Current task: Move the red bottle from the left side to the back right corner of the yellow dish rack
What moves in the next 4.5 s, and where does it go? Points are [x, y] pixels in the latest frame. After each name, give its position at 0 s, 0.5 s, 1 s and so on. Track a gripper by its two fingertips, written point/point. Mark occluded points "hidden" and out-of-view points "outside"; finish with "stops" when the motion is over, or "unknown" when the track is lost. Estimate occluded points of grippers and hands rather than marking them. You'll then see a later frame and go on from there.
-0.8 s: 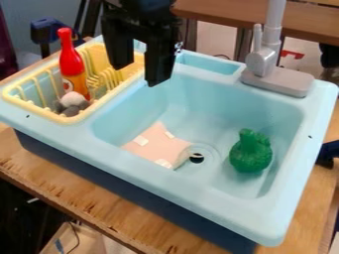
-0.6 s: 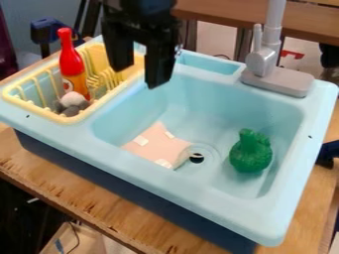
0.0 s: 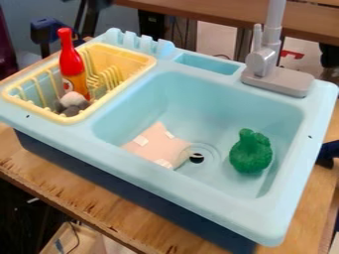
red bottle: [74, 67] [74, 67] [74, 67] [75, 68] [93, 41] [112, 24] [119, 34] [122, 48] [122, 54] [120, 55]
black robot gripper: [68, 0]/[101, 6] [48, 8]/[77, 16] [52, 38]/[83, 45] [62, 44]/[80, 48] outside outside outside [112, 23]/[129, 26] [114, 31]/[141, 37] [110, 15]/[144, 22]

